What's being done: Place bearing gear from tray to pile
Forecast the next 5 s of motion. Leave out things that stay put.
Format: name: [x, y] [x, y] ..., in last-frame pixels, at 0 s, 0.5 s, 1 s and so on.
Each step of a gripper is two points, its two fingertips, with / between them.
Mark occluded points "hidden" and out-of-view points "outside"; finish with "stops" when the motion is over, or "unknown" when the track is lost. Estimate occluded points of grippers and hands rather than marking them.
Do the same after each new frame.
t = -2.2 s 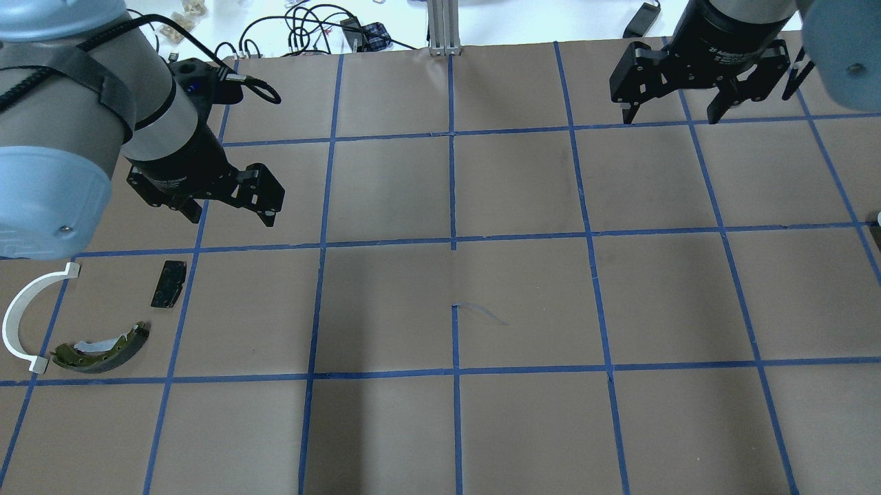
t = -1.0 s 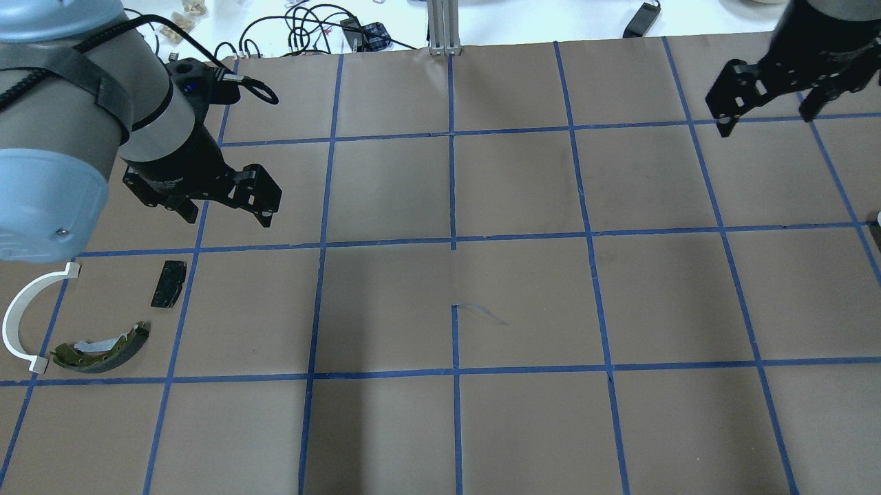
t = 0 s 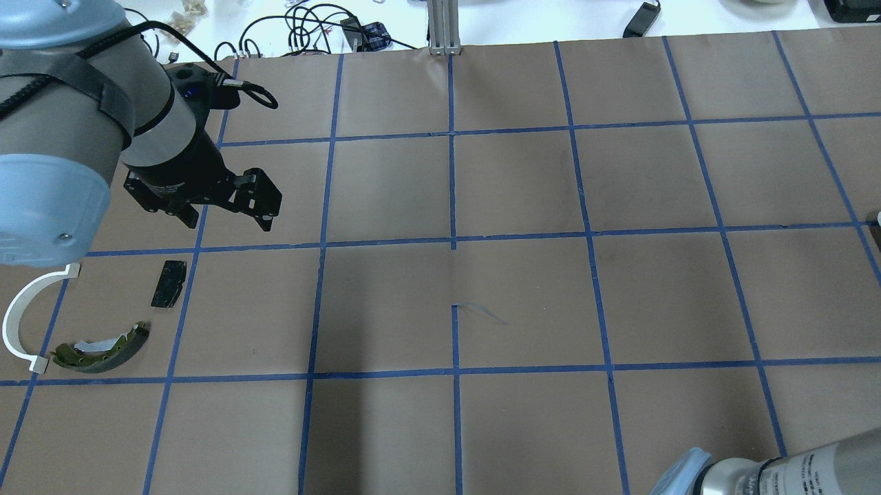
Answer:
small black bearing gear: hidden hidden hidden hidden hidden hidden hidden hidden hidden [772, 173] [667, 185]
robot's right gripper: outside outside outside outside outside outside outside outside outside [857, 175]/[861, 164] [669, 179]/[678, 170]

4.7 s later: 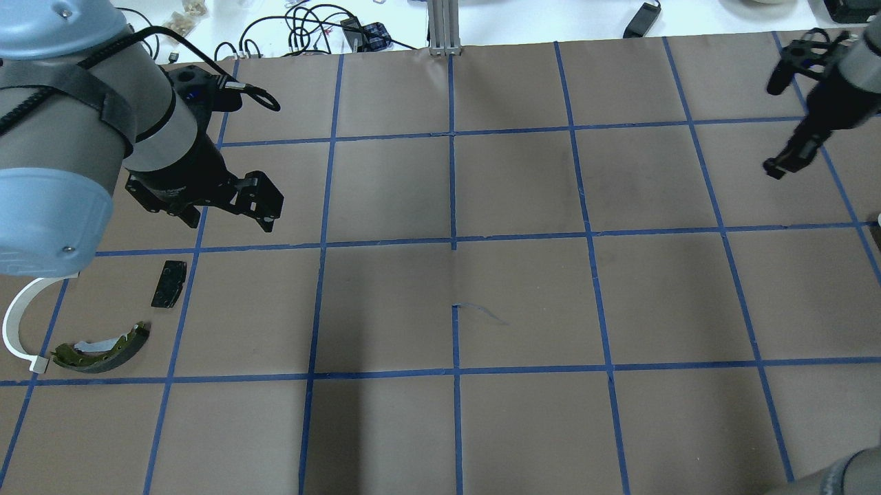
small black bearing gear: [772, 173] [592, 194] [453, 236] [406, 264] stops
robot's left gripper: [201, 222]/[268, 226] [199, 218]/[266, 221] [198, 209]/[265, 211] [202, 210]/[268, 211] [226, 221]/[288, 220] [287, 224]/[342, 215] [337, 224]/[385, 205] [359, 243]/[403, 221] [380, 260]/[423, 240] [386, 276]/[415, 262] [394, 272]/[407, 266]
robot's right gripper: [780, 169]/[785, 160] [593, 189]/[604, 182] [454, 239]/[467, 234] [425, 265]/[453, 255] [485, 209]/[533, 192] [610, 164]/[660, 146] [773, 179]/[821, 158] outside outside outside outside

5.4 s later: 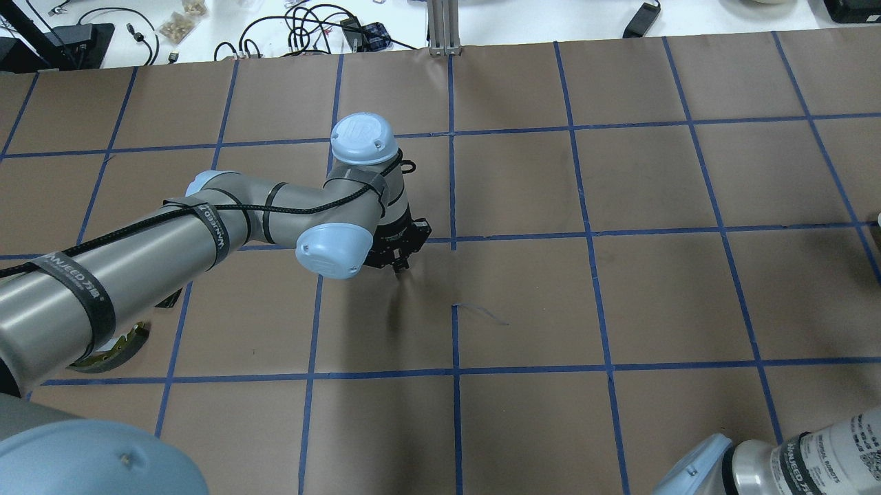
small black bearing gear: [402, 265] [375, 248] [277, 227] [179, 248] [113, 270] [103, 285] [122, 281] [131, 281] stops
small black bearing gear: hidden hidden hidden hidden [712, 226] [541, 246] [443, 262] [428, 264] stops
robot's left gripper: [395, 269]/[404, 265] [377, 252]/[384, 249] [273, 226]/[281, 225] [169, 233]/[177, 233] [99, 275]/[106, 275] [100, 285]/[107, 286] [120, 280]/[126, 280] [127, 281]/[134, 282] [114, 269]/[151, 269] [161, 215]/[209, 215] [275, 205]/[323, 204]
robot's right gripper: outside outside outside outside [713, 214]/[728, 211] [542, 244]/[555, 245] [448, 260]/[460, 263] [431, 248]/[466, 256] [492, 191]/[549, 197] [599, 159]/[673, 160] [626, 131]/[706, 132]

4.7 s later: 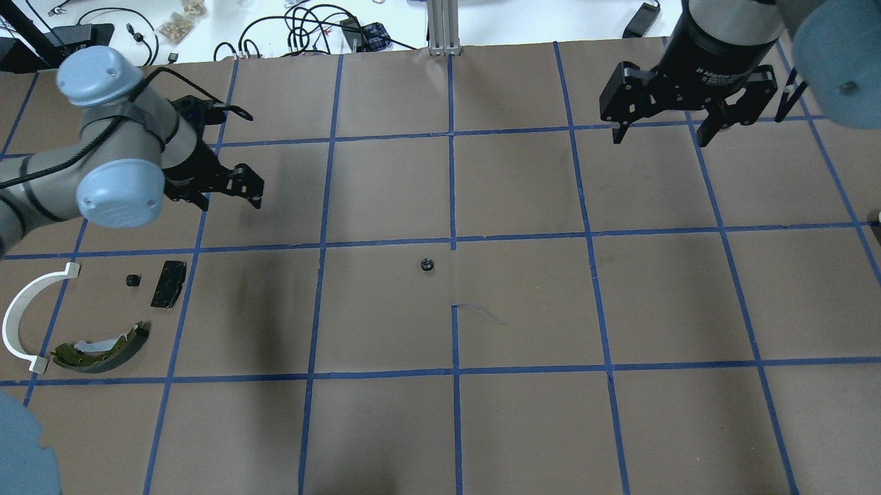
small black bearing gear: [427, 264] [427, 264] [427, 264] [427, 264] [427, 264] [427, 264] [427, 264] [427, 264] [402, 254] [304, 214] [202, 193]
robot's left gripper: [208, 206]/[256, 204] [307, 209]/[355, 211] [367, 239]/[415, 243] [390, 256]/[433, 263] [397, 259]/[437, 265] [408, 263]/[441, 269] [410, 264]/[441, 270] [415, 263]/[440, 268] [419, 259]/[431, 261] [343, 210]/[355, 212] [192, 190]/[204, 190]

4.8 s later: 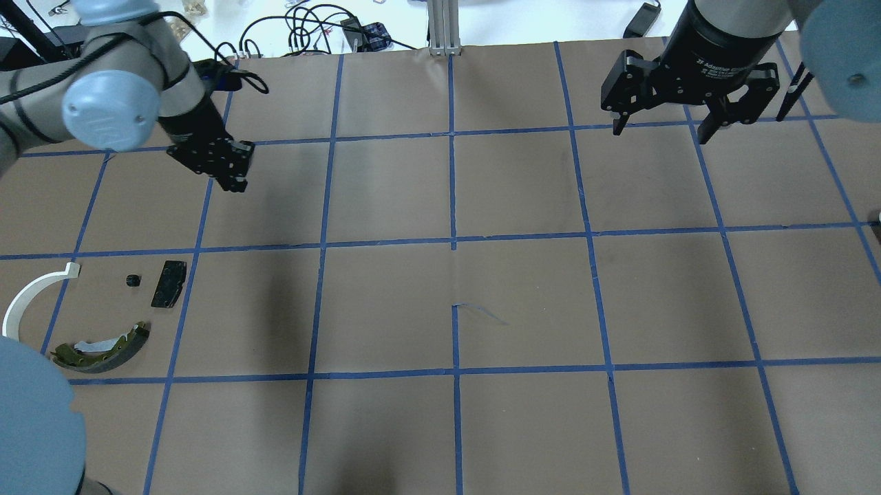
small black bearing gear: [235, 186] [126, 210] [114, 235] [113, 256] [115, 270] [118, 275] stops
robot's left gripper: [233, 188]/[245, 189] [118, 210]/[131, 209] [101, 237]/[112, 236] [105, 260]/[117, 258] [109, 272]/[121, 271] [111, 275]/[123, 274] [98, 274]/[131, 271] [70, 243]/[119, 238] [82, 180]/[139, 172] [119, 130]/[184, 126] [184, 138]/[250, 137]

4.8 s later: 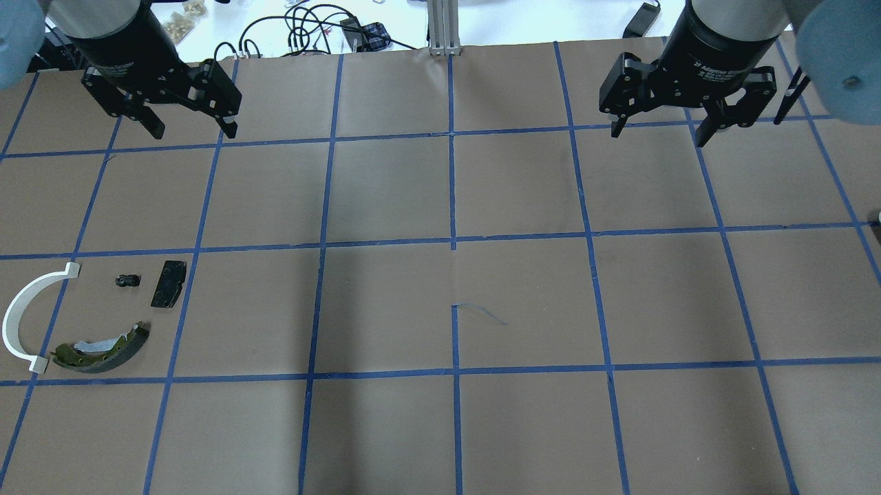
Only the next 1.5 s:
robot's left gripper: [166, 134]/[233, 134] [207, 149]/[274, 149] [204, 185]/[272, 187] [192, 196]/[262, 198]

